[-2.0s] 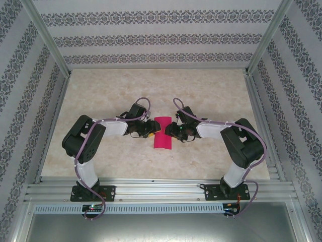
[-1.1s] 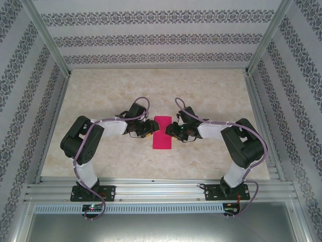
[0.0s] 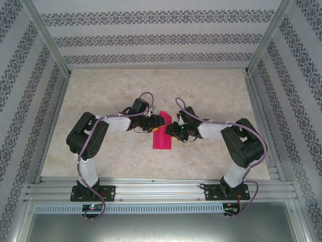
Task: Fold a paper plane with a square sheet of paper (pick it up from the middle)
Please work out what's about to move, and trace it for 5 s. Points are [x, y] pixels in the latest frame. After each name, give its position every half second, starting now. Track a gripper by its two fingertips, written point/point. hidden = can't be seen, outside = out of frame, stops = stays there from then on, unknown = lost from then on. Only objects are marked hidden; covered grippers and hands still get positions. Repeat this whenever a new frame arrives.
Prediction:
robot's left gripper: [159, 128]/[165, 124] [161, 124]/[166, 120] [160, 134]/[163, 132] [161, 131]/[161, 131] [161, 131]/[161, 130] [161, 131]/[161, 131] [160, 131]/[162, 130] [144, 126]/[151, 123] [151, 140]/[154, 140] [155, 144]/[157, 144] [155, 143]/[157, 143]
robot's right gripper: [166, 133]/[171, 136] [166, 133]/[171, 136] [166, 133]/[171, 136] [171, 133]/[177, 134] [154, 148]/[163, 142] [155, 148]/[163, 142] [161, 142]/[161, 142] [160, 141]/[161, 141] [160, 139]/[160, 139] [165, 140]/[165, 140] [171, 139]/[171, 139]

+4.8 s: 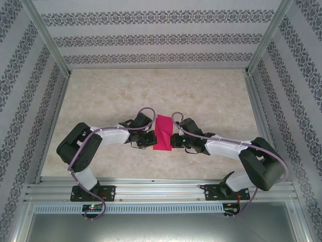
robot's left gripper: [155, 144]/[156, 143] [156, 143]/[157, 143] [155, 142]/[156, 142] [155, 142]/[156, 142] [155, 142]/[156, 142] [155, 142]/[156, 142] [155, 142]/[156, 142] [155, 142]/[156, 142] [155, 142]/[156, 142] [158, 133]/[158, 133] [163, 132]/[163, 132]

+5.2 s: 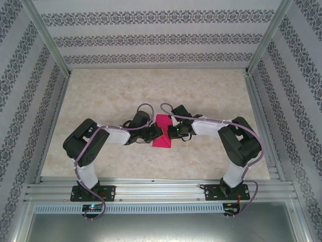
robot's right gripper: [170, 135]/[170, 135] [169, 135]/[171, 135] [168, 137]/[168, 137] [163, 143]/[163, 143] [166, 144]/[166, 144] [165, 142]/[166, 142] [163, 142]/[164, 142] [166, 145]/[167, 145] [174, 152]/[174, 152] [163, 141]/[164, 141] [165, 144]/[165, 144]

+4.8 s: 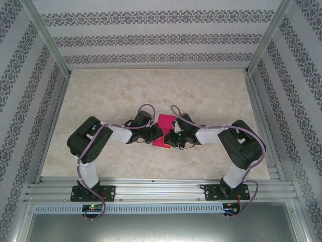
robot's left gripper: [163, 135]/[163, 135] [163, 135]/[164, 134] [165, 131]/[167, 130] [162, 133]/[166, 131] [165, 131]/[168, 130] [162, 131]/[164, 130] [156, 126]/[157, 125] [164, 127]/[165, 126] [164, 134]/[165, 134] stops

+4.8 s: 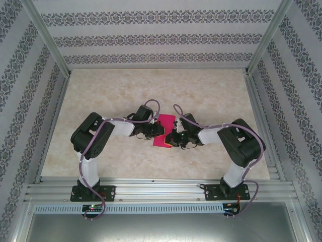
robot's left gripper: [164, 133]/[164, 133] [164, 133]/[164, 133] [164, 133]/[164, 133] [164, 133]/[164, 133] [160, 131]/[161, 130] [153, 126]/[154, 126] [163, 132]/[164, 132] stops
robot's right gripper: [165, 143]/[165, 143] [171, 146]/[171, 146] [171, 141]/[171, 141] [168, 144]/[168, 144] [168, 144]/[168, 144] [168, 144]/[168, 144] [168, 144]/[168, 144] [165, 139]/[165, 139] [170, 148]/[170, 148] [177, 143]/[181, 145] [175, 141]/[181, 144]

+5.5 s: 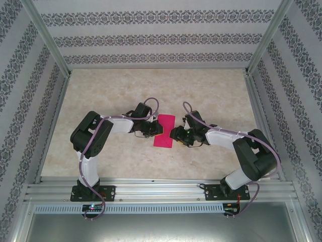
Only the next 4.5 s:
red folded paper: [165, 131] [165, 131] [164, 131] [164, 131] [181, 120] [185, 123] [170, 134] [167, 134] [165, 133] [165, 133]
robot's left gripper: [162, 133]/[163, 133] [162, 133]/[163, 133] [162, 133]/[163, 133] [159, 127]/[161, 127] [131, 121]/[135, 120] [111, 127]/[119, 125] [107, 132]/[115, 130] [125, 136]/[133, 135] [147, 126]/[152, 125] [160, 119]/[163, 119]
robot's right gripper: [171, 137]/[177, 140] [169, 136]/[174, 140] [167, 133]/[171, 136] [167, 134]/[168, 135] [184, 118]/[184, 118] [186, 125]/[186, 125] [154, 137]/[163, 134] [162, 142]/[163, 143] [160, 137]/[164, 138] [175, 136]/[180, 139]

